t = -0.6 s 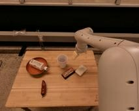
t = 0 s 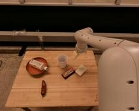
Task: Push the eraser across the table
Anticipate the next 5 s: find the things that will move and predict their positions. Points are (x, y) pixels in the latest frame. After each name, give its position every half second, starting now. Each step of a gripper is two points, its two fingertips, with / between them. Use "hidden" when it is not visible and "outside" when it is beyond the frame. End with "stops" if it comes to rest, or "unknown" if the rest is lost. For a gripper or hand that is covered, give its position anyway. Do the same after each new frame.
rectangular black eraser with red and white label: (68, 73) (68, 73) (68, 73) (68, 73) (68, 73) (68, 73) (68, 73) (68, 73) (68, 74) (66, 75) (66, 75)
robot's right gripper: (73, 59)/(84, 54) (73, 59)/(84, 54) (73, 59)/(84, 54) (73, 59)/(84, 54) (72, 61)/(82, 54) (72, 64)/(82, 57) (74, 67)/(83, 61) (74, 68)/(83, 61) (73, 69)/(82, 62) (69, 71)/(77, 63) (67, 72)/(75, 63)

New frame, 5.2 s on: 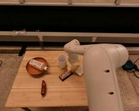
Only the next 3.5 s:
rectangular black eraser with red and white label: (66, 75) (66, 75) (66, 75) (64, 77) (60, 80) (56, 83) (55, 84) (55, 84)
robot's right gripper: (68, 70)/(77, 62) (72, 69)/(81, 62) (72, 70)/(81, 63) (70, 72)/(78, 64) (66, 75)/(74, 66) (62, 78)/(70, 68) (59, 79)/(67, 69) (58, 76)/(67, 68)

